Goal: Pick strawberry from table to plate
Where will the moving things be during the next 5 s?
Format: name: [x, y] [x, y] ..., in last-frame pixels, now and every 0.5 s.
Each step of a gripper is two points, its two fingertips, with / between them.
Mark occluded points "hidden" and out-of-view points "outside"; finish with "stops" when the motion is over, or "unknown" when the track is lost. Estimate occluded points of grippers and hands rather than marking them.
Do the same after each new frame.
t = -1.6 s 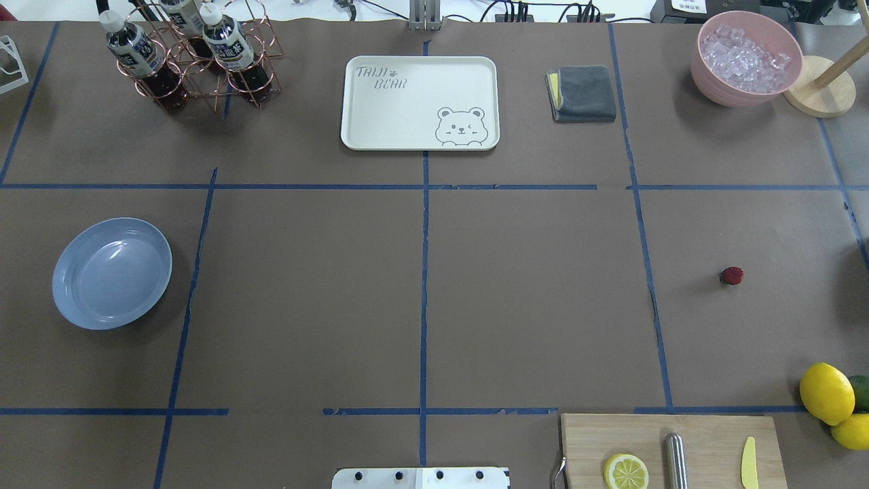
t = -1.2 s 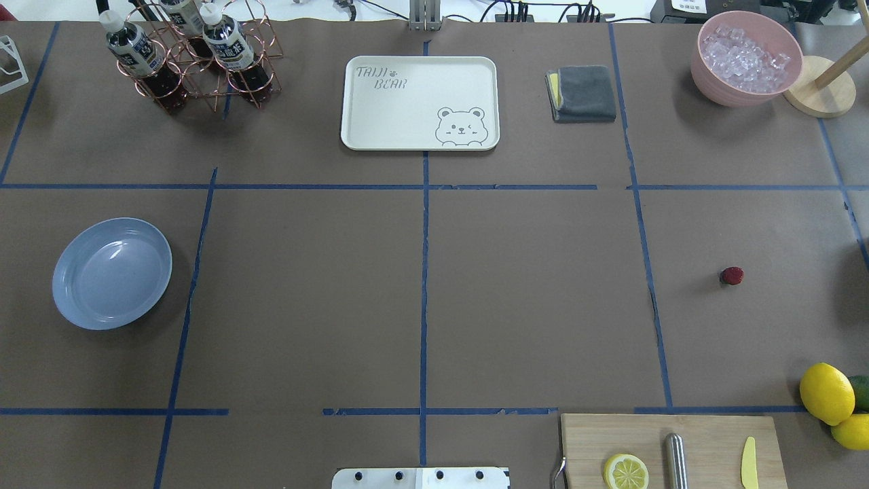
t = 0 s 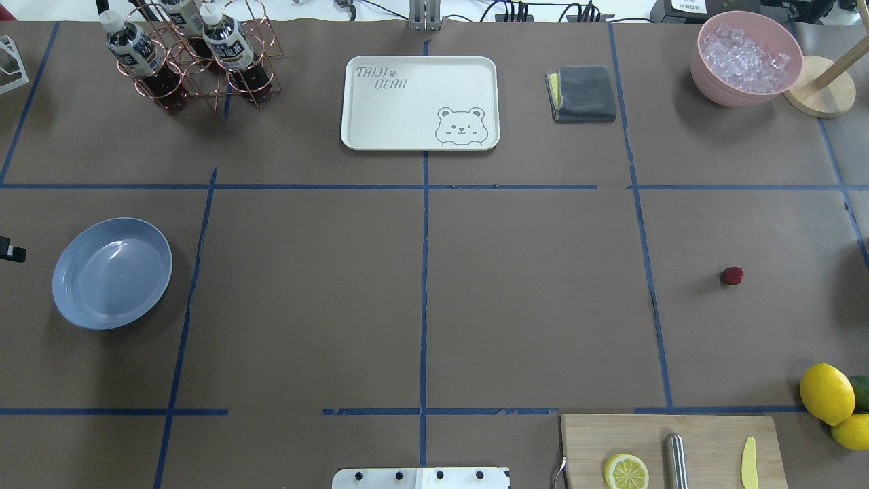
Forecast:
blue plate: [113, 273] [113, 273] [113, 273] [113, 273] [112, 274] [118, 275] [144, 246] [230, 214] [381, 238] [436, 275] [433, 275]
robot's left gripper: outside/[24, 257] [12, 272]/[57, 271] [30, 272]/[71, 271] [44, 274]/[74, 273] [66, 275]/[73, 275] [68, 274]/[74, 274] [69, 251]/[72, 250] [163, 200]/[166, 199] [335, 261]/[338, 259] [385, 297]/[387, 295] [381, 294]/[383, 292]

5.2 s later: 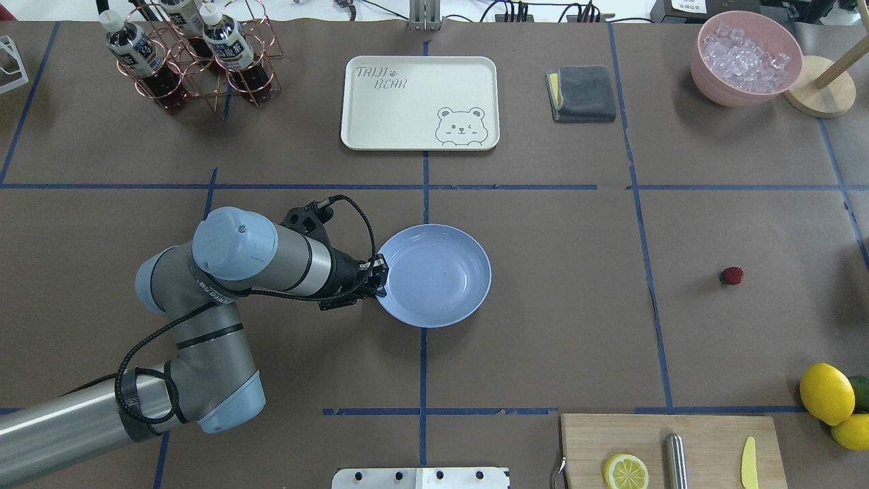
red strawberry: [732, 276] [732, 276] [732, 276] [732, 276] [732, 276] [732, 276] [732, 276] [732, 276] [732, 276] [731, 271] [685, 232]
robot's left gripper: [379, 293]/[382, 291] [372, 290]/[376, 288] [346, 281]/[377, 264] [298, 245]/[345, 225] [245, 197]/[297, 179] [227, 180]/[280, 162] [220, 178]/[273, 159] [216, 178]/[269, 159] [215, 178]/[268, 159] [211, 173]/[264, 154] [175, 150]/[229, 133]
robot's right gripper: outside outside outside [849, 183]/outside [775, 229]/[821, 228] [729, 262]/[776, 260] [710, 271]/[756, 268] [711, 273]/[749, 270] [717, 275]/[745, 273] [721, 271]/[737, 270] [683, 235]/[700, 234]

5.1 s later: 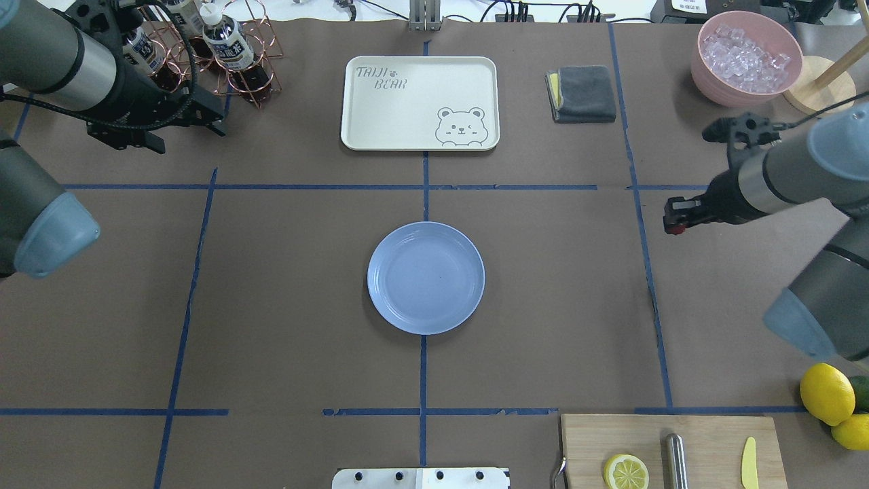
red strawberry: [675, 224] [571, 223] [481, 228] [433, 253] [423, 271] stops
robot's left gripper: [164, 147]/[220, 132] [61, 130]/[121, 131] outside/[21, 126] outside outside outside outside outside outside outside outside
robot's right gripper: [666, 225]/[683, 225] [552, 208]/[571, 209] [468, 226]/[487, 227] [424, 252]/[442, 252] [415, 271]/[432, 270] [404, 269]/[441, 269] [462, 221]/[517, 221] [609, 168]/[668, 160] [779, 149]/[837, 140] outside outside

